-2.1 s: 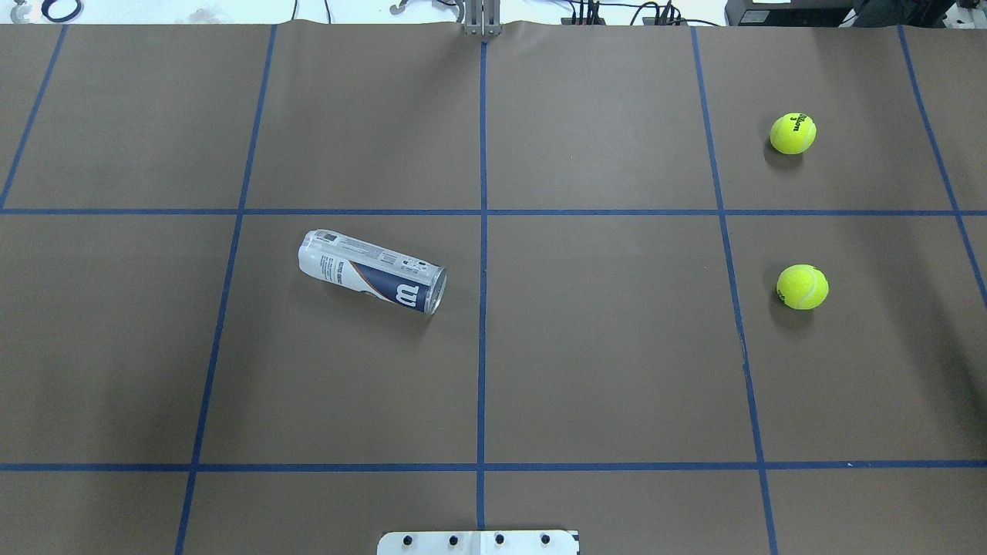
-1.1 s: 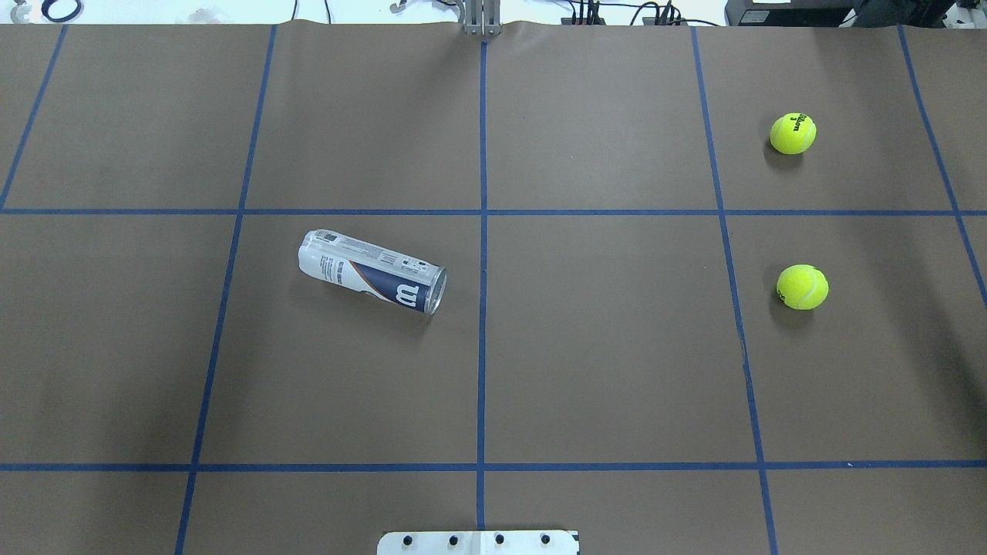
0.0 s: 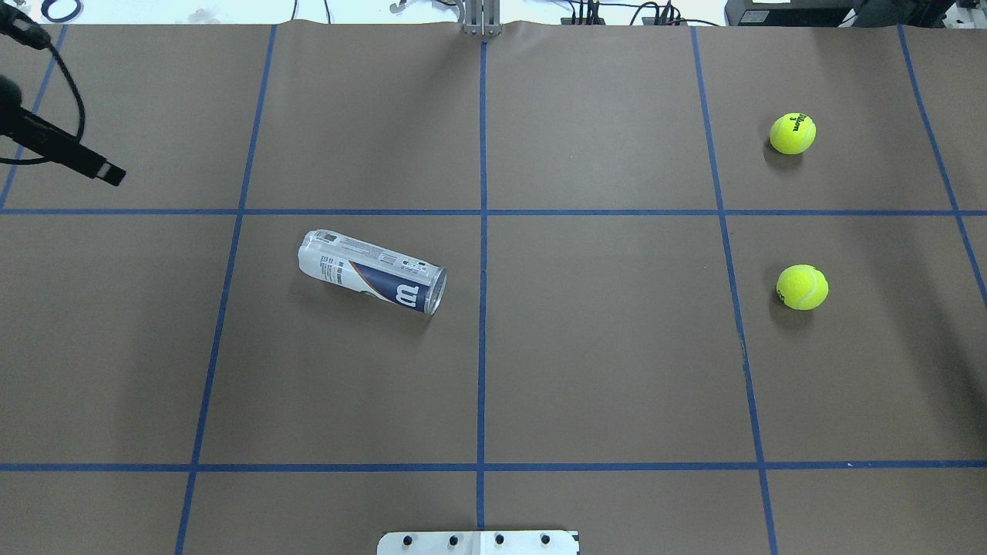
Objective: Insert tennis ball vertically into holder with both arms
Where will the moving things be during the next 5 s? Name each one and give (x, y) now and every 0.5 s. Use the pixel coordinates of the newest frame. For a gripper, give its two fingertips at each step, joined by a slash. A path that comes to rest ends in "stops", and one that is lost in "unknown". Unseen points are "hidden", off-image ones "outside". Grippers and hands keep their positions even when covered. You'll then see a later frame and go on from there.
robot's left gripper: (85, 159)/(124, 184) (233, 159)/(271, 197) (315, 186)/(350, 232) (371, 202)/(388, 259) (386, 210)/(377, 269) (398, 237)/(377, 294) (419, 260)/(397, 315) (438, 262)/(417, 316) (441, 262)/(420, 314) stops

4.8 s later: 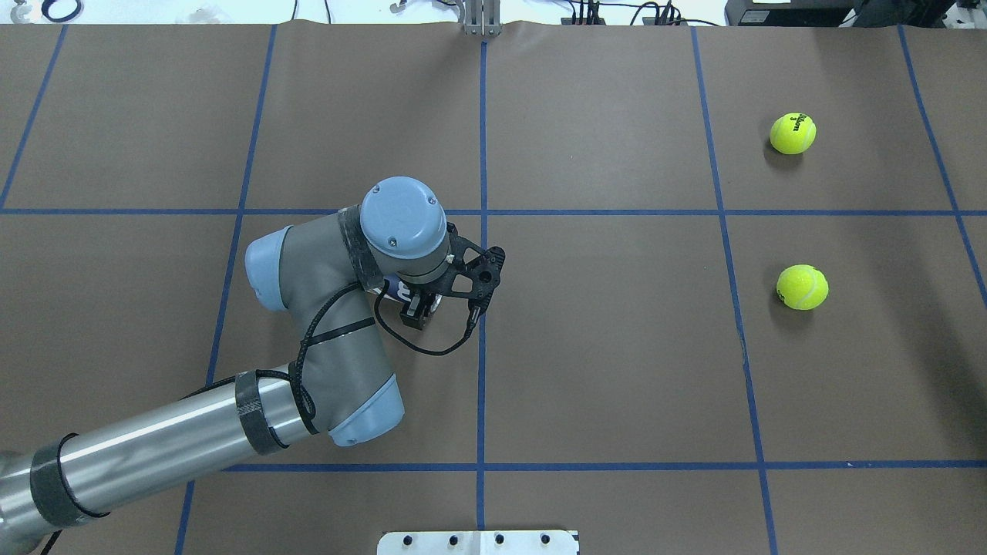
white and blue tennis ball can: (372, 271) (372, 271) (372, 271) (374, 270) (385, 263) (419, 248) (457, 241) (498, 250) (542, 258) (559, 243) (538, 242)
robot's left gripper: (444, 262)/(424, 313) (446, 266)/(427, 317) (447, 268)/(429, 319) (446, 271)/(431, 314) (459, 261)/(444, 305) (489, 231)/(479, 281) (531, 198)/(536, 254) (555, 188)/(574, 242) (580, 199)/(610, 251) (576, 170)/(617, 219) (537, 174)/(581, 216)
robot's right gripper: outside outside outside outside outside outside outside outside outside outside (968, 192)/outside

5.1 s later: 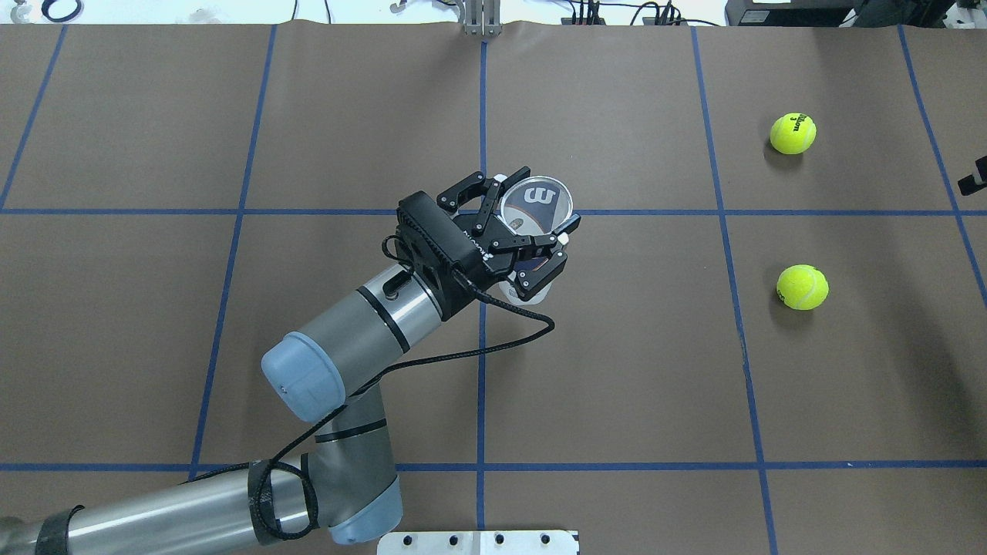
white and blue tennis ball can: (532, 242) (523, 244) (514, 247) (509, 248) (508, 249) (505, 250) (497, 253) (494, 256) (492, 257) stops
yellow tennis ball: (802, 287) (802, 287) (802, 287) (802, 287) (802, 287) (800, 285) (790, 272) (722, 220) (656, 206) (591, 196) (526, 186)
robot's left gripper: (530, 173)/(574, 214) (508, 180)/(552, 219) (505, 183)/(548, 222) (504, 183)/(548, 222) (504, 183)/(547, 222) (503, 184)/(545, 223) (493, 192)/(534, 229) (490, 195)/(531, 233) (488, 195)/(529, 233) (487, 196)/(529, 235) (481, 200)/(524, 239)
robot's right gripper: (958, 191)/outside (894, 207)/(949, 209) (819, 250)/(876, 254) (788, 285)/(843, 286) (775, 296)/(829, 295) (771, 294)/(819, 293) (756, 277)/(796, 278) (686, 221)/(731, 229) (617, 192)/(664, 210) (548, 183)/(596, 207) (492, 180)/(541, 205)

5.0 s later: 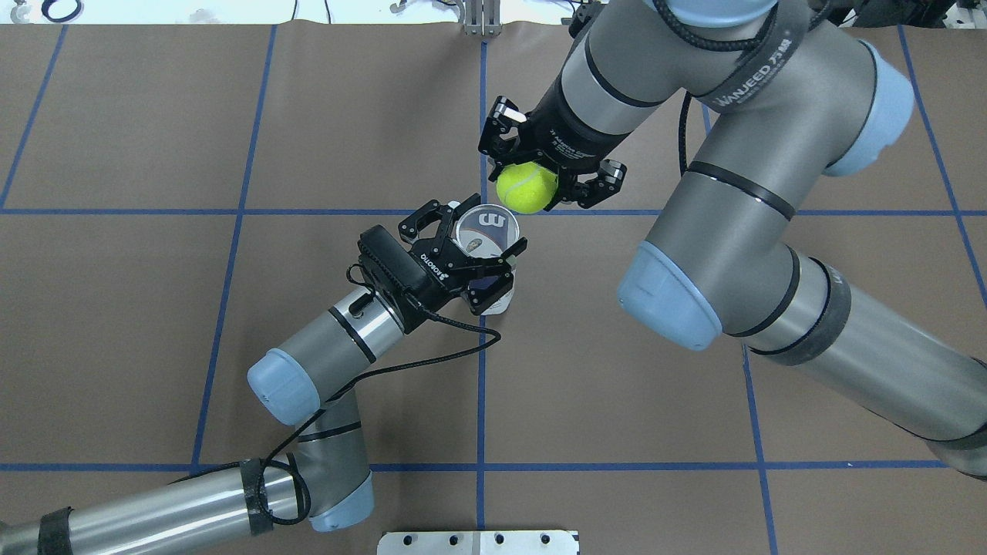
yellow tennis ball: (527, 187) (499, 191) (492, 208) (490, 221) (489, 225) hidden hidden hidden hidden hidden hidden
robot's right gripper: (494, 180)/(543, 205) (466, 185)/(515, 210) (462, 203)/(510, 226) (462, 215)/(510, 237) (458, 216)/(512, 240) (454, 211)/(521, 241) (538, 180)/(601, 209) (623, 146)/(685, 168) (679, 126)/(740, 143) (742, 110)/(799, 121) (768, 118)/(823, 125)

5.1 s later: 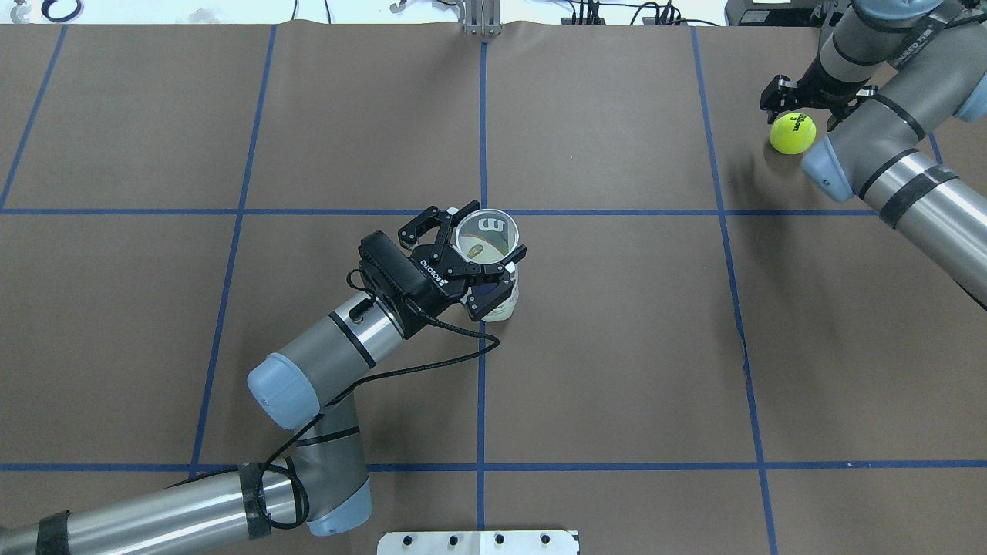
yellow tennis ball with black logo: (793, 133) (793, 133) (795, 134) (793, 125) (756, 126) (674, 153) (573, 194) (521, 217) (501, 228) (493, 234) (490, 257)
robot's right gripper: (768, 123)/(822, 129) (766, 140)/(818, 144) (769, 144)/(812, 148) (767, 135)/(804, 138) (743, 126)/(782, 134) (641, 159)/(683, 178) (530, 192)/(574, 219) (486, 216)/(531, 242) (467, 224)/(514, 251) (463, 230)/(510, 256) (454, 222)/(519, 257)

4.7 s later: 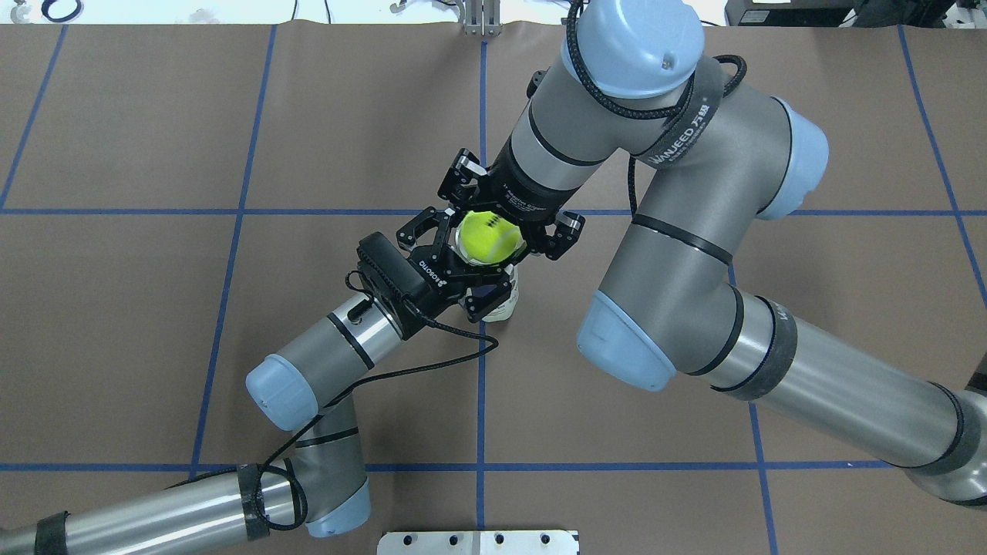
yellow tennis ball with black logo: (490, 236) (491, 266) stops
robot's left gripper: (478, 207)/(522, 249) (478, 207)/(522, 249) (446, 208)/(493, 254) (337, 218)/(383, 269) (293, 191)/(342, 241) (217, 104)/(277, 140) (142, 64)/(209, 93) (77, 63)/(137, 79) (17, 75)/(80, 83) outside outside
robot's right gripper: (458, 225)/(514, 256) (457, 221)/(522, 257) (515, 195)/(576, 231) (609, 177)/(669, 205) (672, 160)/(732, 182) (753, 150)/(816, 163) (821, 147)/(886, 151) (847, 136)/(912, 141) (898, 127)/(963, 132) (968, 129)/outside outside

